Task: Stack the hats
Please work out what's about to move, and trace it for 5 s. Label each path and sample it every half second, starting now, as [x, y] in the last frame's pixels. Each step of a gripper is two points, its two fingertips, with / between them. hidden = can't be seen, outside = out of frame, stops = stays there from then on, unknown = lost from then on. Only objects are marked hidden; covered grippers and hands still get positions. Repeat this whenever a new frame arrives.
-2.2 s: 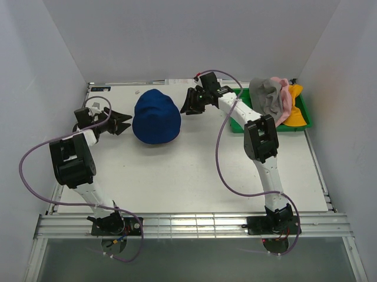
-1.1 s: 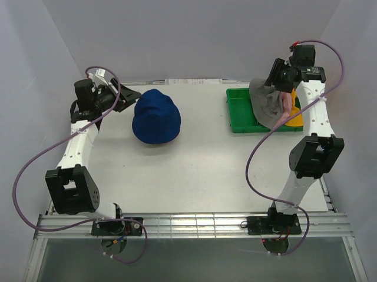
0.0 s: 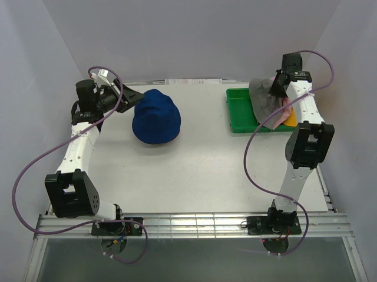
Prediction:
grey bucket hat: [266, 102] [263, 100] [232, 80] [216, 75] [209, 77] [205, 83] [190, 90] [170, 95] [159, 99] [154, 106] [153, 111]
robot's left gripper: [139, 101]/[144, 95] [139, 101]/[144, 95] [154, 91]/[158, 85] [186, 93]/[188, 84] [195, 90]/[195, 80] [190, 83]/[190, 83] [173, 83]/[173, 83] [153, 88]/[153, 88] [139, 92]/[139, 92] [133, 101]/[133, 101] [131, 109]/[131, 109]
robot's right gripper: [273, 94]/[276, 95] [266, 90]/[266, 90] [241, 59]/[241, 59] [223, 53]/[223, 53] [216, 55]/[216, 55] [213, 62]/[213, 62] [198, 80]/[198, 80] [178, 85]/[178, 85] [168, 86]/[168, 86] [163, 92]/[163, 92] [158, 92]/[160, 92]

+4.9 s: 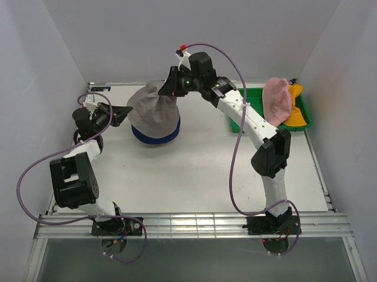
robot's left gripper: [131, 108]/[131, 108] [131, 112]/[131, 112] [131, 116]/[131, 116] [131, 117]/[131, 117] [131, 118]/[131, 118] [131, 118]/[131, 118] [131, 118]/[131, 118] [131, 120]/[131, 120] [132, 122]/[132, 122] [133, 124]/[133, 124] [133, 125]/[133, 125]
robot's right gripper: [159, 93]/[160, 93] [161, 98]/[166, 98] [181, 101]/[187, 103] [181, 106]/[187, 110] [179, 110]/[184, 114] [178, 110]/[183, 114] [177, 110]/[181, 114] [178, 112]/[178, 113] [180, 115]/[180, 115] stops

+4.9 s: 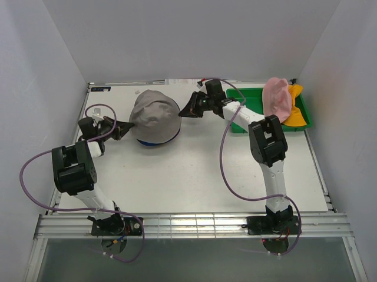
pink bucket hat: [277, 102] [277, 102] [277, 102] [277, 102] [277, 102] [277, 102] [277, 102] [277, 102] [277, 102] [275, 101] [255, 81]
robot's left gripper: [133, 125]/[133, 125] [132, 131]/[132, 131] [128, 125]/[128, 125] [125, 120]/[126, 119] [120, 121]/[123, 114] [111, 110]/[116, 101] [129, 79]/[137, 73] [135, 81]/[142, 76] [136, 83]/[143, 78] [136, 83]/[143, 78] [139, 86]/[145, 80]
robot's right gripper: [180, 115]/[180, 115] [191, 127]/[191, 127] [190, 126]/[190, 126] [189, 119]/[189, 119] [189, 118]/[189, 118] [192, 106]/[196, 107] [264, 78]/[276, 82] [279, 86]/[291, 91] [281, 90]/[288, 92] [282, 93]/[282, 93] [261, 68]/[261, 68]

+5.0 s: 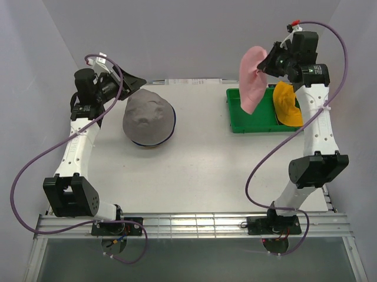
pink bucket hat: [253, 79] [210, 80] [185, 84] [181, 85] [174, 86] [161, 93] [150, 96] [146, 100] [143, 104] [142, 107] [142, 109]
robot's left gripper: [140, 86]/[146, 81] [151, 87]/[155, 81] [164, 88]/[167, 82] [166, 84]/[167, 79] [155, 80]/[155, 80] [140, 87]/[140, 87] [128, 89]/[128, 89] [127, 97]/[127, 97] [122, 104]/[122, 104] [120, 109]/[120, 109] [120, 110]/[120, 110]
robot's right gripper: [258, 66]/[258, 66] [213, 59]/[213, 59] [186, 65]/[186, 65] [183, 65]/[183, 65] [183, 69]/[183, 69] [173, 85]/[173, 85] [166, 86]/[166, 86] [160, 89]/[160, 89] [154, 90]/[154, 90] [151, 92]/[152, 92] [147, 92]/[156, 90]

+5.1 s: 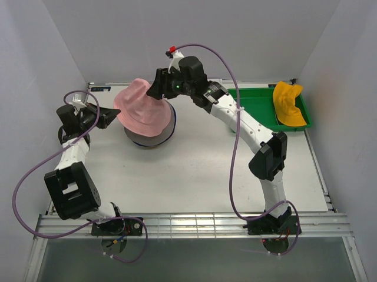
robot's left gripper: [119, 110]/[119, 110] [120, 113]/[120, 113] [120, 114]/[120, 114] [120, 114]/[120, 114] [120, 115]/[120, 115] [120, 116]/[120, 116] [120, 116]/[120, 116] [121, 119]/[121, 119] stops
robot's right gripper: [148, 92]/[157, 91] [167, 92]/[174, 93] [170, 106]/[176, 109] [173, 109]/[178, 114] [172, 112]/[177, 117] [173, 114]/[175, 116] [174, 116]/[174, 116] [175, 118]/[175, 118] [175, 118]/[175, 118] [176, 118]/[177, 120] [181, 109]/[183, 112]

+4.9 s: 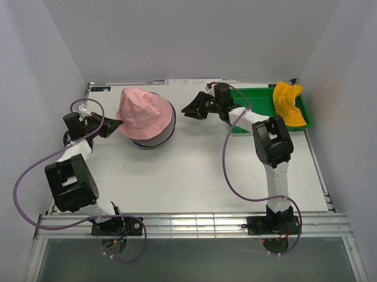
robot's left gripper: [121, 121]/[121, 121] [121, 121]/[121, 121] [121, 121]/[121, 121] [121, 121]/[121, 121] [121, 121]/[121, 121] [121, 122]/[121, 122] [123, 125]/[123, 125] [123, 126]/[123, 126] [123, 126]/[123, 126] [125, 129]/[125, 129] [125, 130]/[125, 130]
robot's right gripper: [181, 111]/[184, 114] [172, 106]/[175, 110] [170, 108]/[173, 112] [167, 108]/[170, 113] [167, 110]/[168, 111] [170, 113]/[170, 113] stops

